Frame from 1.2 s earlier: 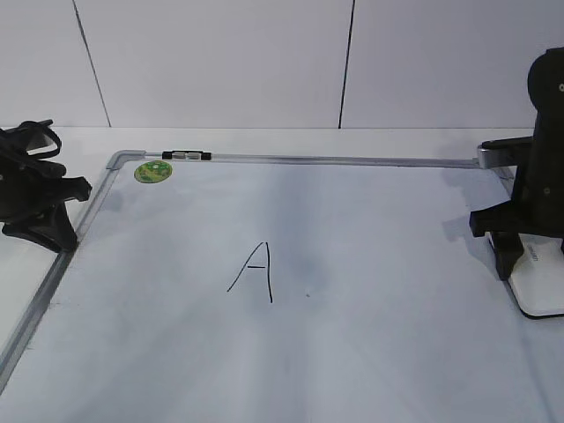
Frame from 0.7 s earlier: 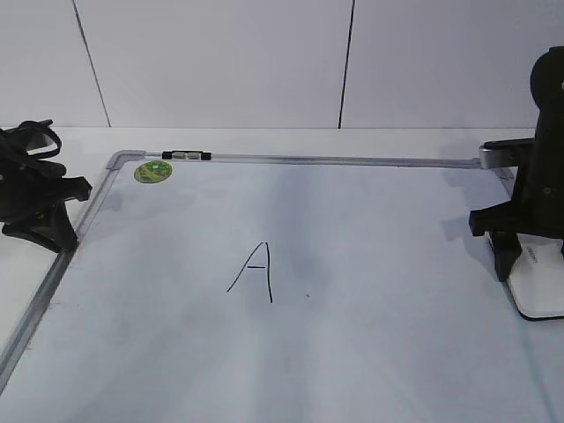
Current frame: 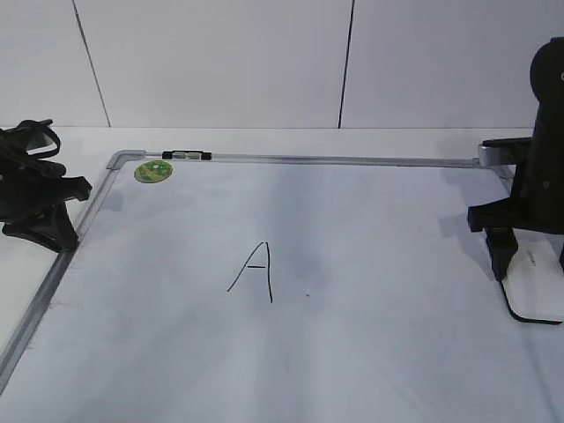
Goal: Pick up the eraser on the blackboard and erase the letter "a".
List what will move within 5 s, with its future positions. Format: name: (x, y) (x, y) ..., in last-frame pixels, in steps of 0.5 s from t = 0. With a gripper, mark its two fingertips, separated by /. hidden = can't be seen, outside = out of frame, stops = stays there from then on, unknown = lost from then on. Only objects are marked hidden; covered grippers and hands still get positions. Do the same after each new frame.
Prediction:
left gripper: (75, 249)/(60, 252) (77, 248)/(60, 252) (80, 248)/(59, 253) (65, 204)/(40, 209) (10, 109)/(0, 114) outside outside outside outside outside outside
right gripper: (499, 280)/(562, 277) (486, 215)/(554, 214) (482, 170)/(548, 171) (472, 169)/(538, 172) (480, 137)/(549, 143) outside outside outside outside outside outside

